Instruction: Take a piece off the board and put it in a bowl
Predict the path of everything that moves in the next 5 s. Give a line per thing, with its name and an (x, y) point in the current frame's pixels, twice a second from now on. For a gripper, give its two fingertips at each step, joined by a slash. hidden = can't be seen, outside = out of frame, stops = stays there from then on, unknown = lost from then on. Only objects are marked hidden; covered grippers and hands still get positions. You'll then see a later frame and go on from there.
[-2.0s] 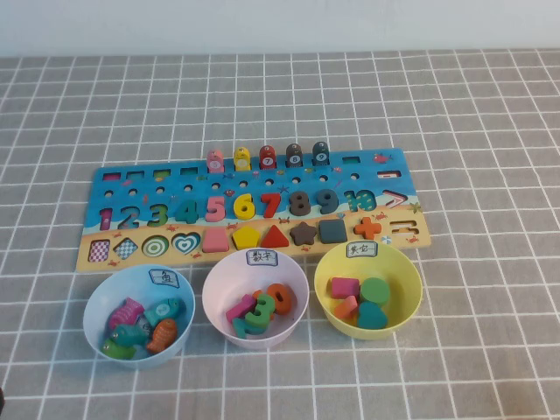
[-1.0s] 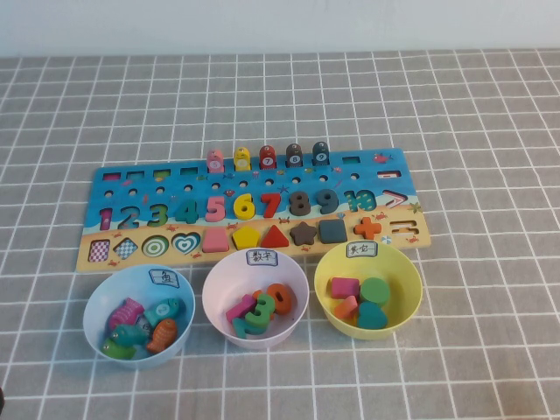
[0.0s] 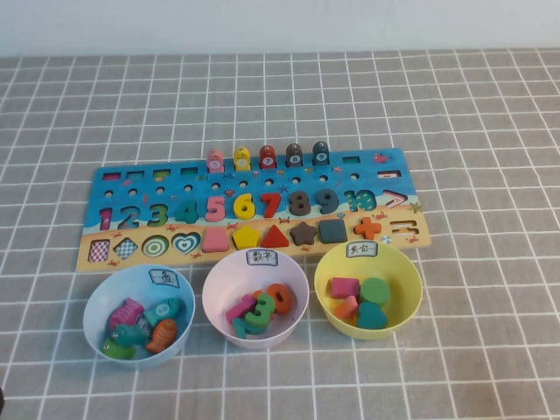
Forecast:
robot's right gripper: outside outside (498, 288)/(498, 288) (371, 239)/(371, 239) (363, 221)/(365, 221) (364, 224)/(390, 220) (356, 232)/(382, 229) (355, 221)/(387, 215) (353, 216)/(387, 211) (353, 227)/(386, 222) (354, 234)/(387, 228)

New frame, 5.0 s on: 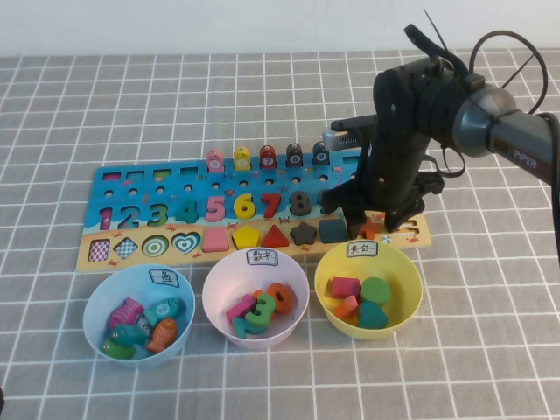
orange plus-shaped piece: (367, 228) (369, 228) (367, 206) hidden hidden hidden hidden hidden hidden hidden hidden
robot's right gripper: (354, 234)/(387, 228) (355, 232)/(379, 229) (354, 208)/(379, 205) (359, 202)/(386, 197) (381, 321)/(409, 314) (373, 313)/(400, 307) (372, 306)/(398, 299) (371, 316)/(398, 309) (358, 321)/(385, 315) (356, 307)/(382, 303) (355, 308)/(381, 303)

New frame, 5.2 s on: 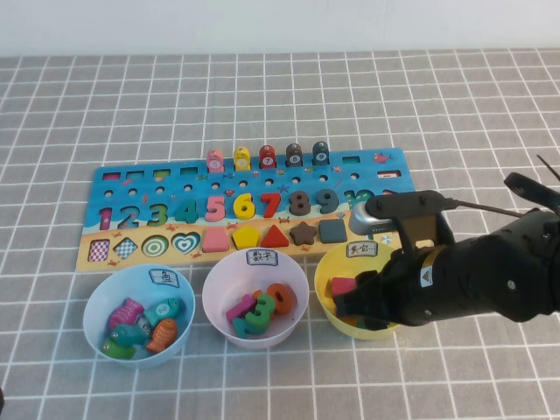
robot's right gripper: (353, 308)/(379, 303) (353, 308)/(381, 303) (355, 306)/(385, 301) (393, 307)/(395, 307) (463, 332)/(464, 332) (532, 373)/(532, 373) outside outside outside outside outside

